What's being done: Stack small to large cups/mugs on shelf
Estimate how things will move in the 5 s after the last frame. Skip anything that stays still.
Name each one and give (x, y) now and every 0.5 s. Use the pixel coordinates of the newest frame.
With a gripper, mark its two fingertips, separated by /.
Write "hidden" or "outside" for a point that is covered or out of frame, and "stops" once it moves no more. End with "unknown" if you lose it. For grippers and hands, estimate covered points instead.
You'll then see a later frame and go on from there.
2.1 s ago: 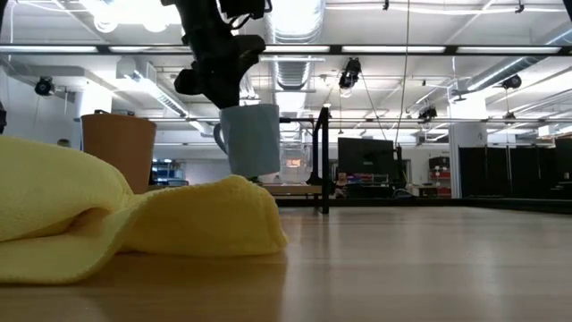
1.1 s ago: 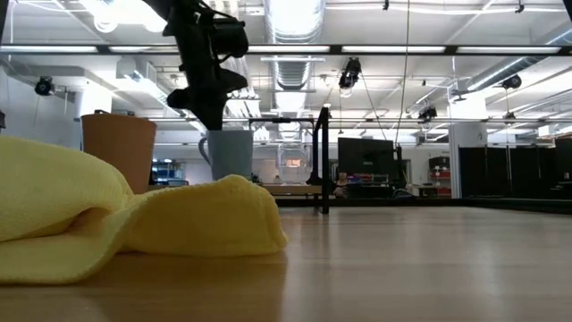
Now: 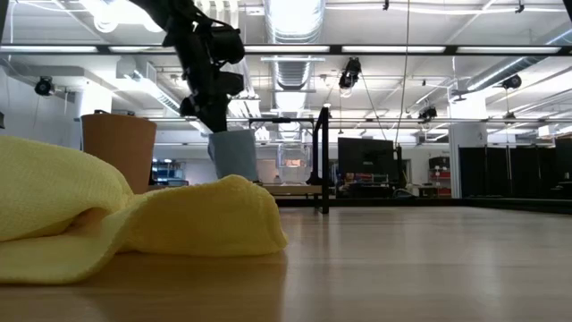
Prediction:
robot's left gripper: (222, 138)/(223, 138) (222, 141)/(223, 140) (229, 139)/(230, 139) (224, 137)/(225, 136) (200, 118)/(200, 118) (198, 145)/(198, 145) (209, 152)/(209, 152) (210, 151)/(210, 151) (211, 121)/(211, 121) (245, 75)/(245, 75) (254, 121)/(254, 121)

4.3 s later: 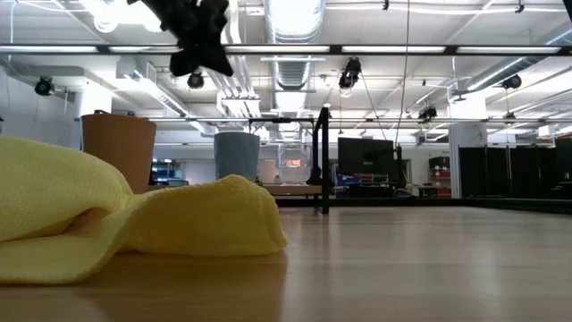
robot's left gripper: (230, 75)/(230, 75) (253, 107)/(253, 107) (253, 134)/(253, 134) (247, 141)/(247, 141) (245, 142)/(245, 142) (245, 140)/(245, 140) (242, 59)/(242, 59) (171, 57)/(172, 55) (132, 83)/(133, 76) (125, 122)/(124, 117) (123, 134)/(123, 130)

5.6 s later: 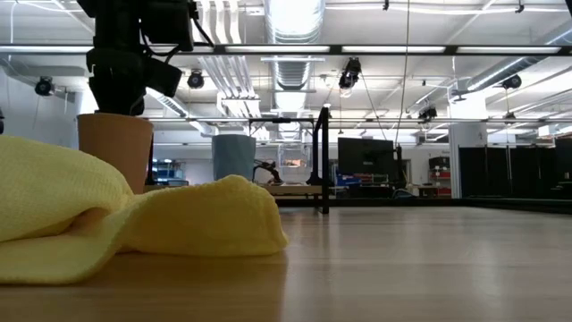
tall brown cup: (115, 165) (133, 147) (143, 131) (155, 123) (162, 119) (162, 127) (171, 145) (173, 151) stops
robot's left gripper: (120, 143)/(120, 142) (138, 127)/(138, 127) (145, 107)/(145, 107) (163, 91)/(163, 91) (149, 102)/(150, 102) (148, 109)/(148, 109) (160, 129)/(160, 129) (162, 136)/(162, 136) (161, 137)/(161, 137) (162, 137)/(162, 137) (166, 138)/(166, 138)

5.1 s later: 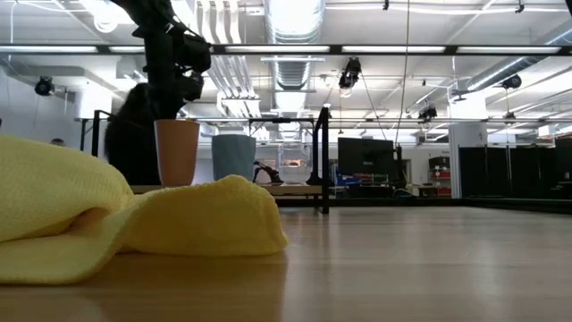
robot's left gripper: (167, 138)/(167, 138) (165, 139)/(169, 138) (164, 136)/(169, 136) (154, 91)/(159, 89) (150, 19)/(155, 13) outside outside (173, 1)/outside (178, 20)/(178, 9) (183, 38)/(184, 28) (179, 62)/(180, 52)
robot's right gripper: outside outside outside outside outside outside outside outside outside (383, 15)/(382, 21) (398, 39)/(397, 45)

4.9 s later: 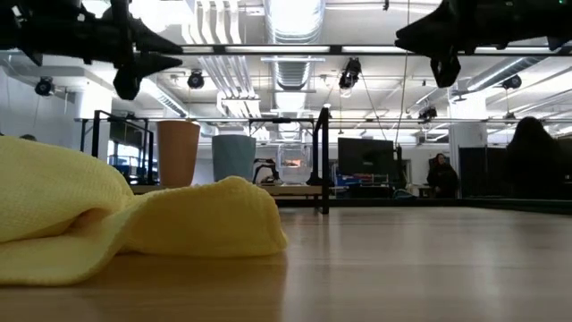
robot's left gripper: (182, 60)/(182, 51) (171, 66)/(172, 56) (159, 81)/(160, 72) (149, 70)/(150, 61) (153, 68)/(154, 58) (173, 64)/(173, 54) (183, 51)/(181, 38) (167, 65)/(166, 53) (152, 93)/(151, 83) (150, 104)/(149, 94) (149, 109)/(148, 99)
robot's right gripper: (394, 37)/(393, 43) (417, 40)/(416, 46) (425, 58)/(424, 63) (428, 64)/(427, 70) (427, 63)/(427, 69) (427, 66)/(426, 71) (427, 66)/(426, 70) (427, 66)/(426, 71) (427, 66)/(426, 71) (431, 79)/(430, 84) (438, 98)/(437, 102)

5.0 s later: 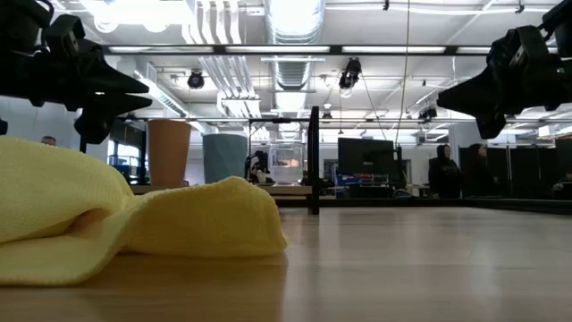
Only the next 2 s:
robot's right gripper: (438, 98)/(437, 102) (436, 121)/(435, 125) (436, 124)/(435, 128) (438, 119)/(437, 123) (438, 111)/(437, 115)

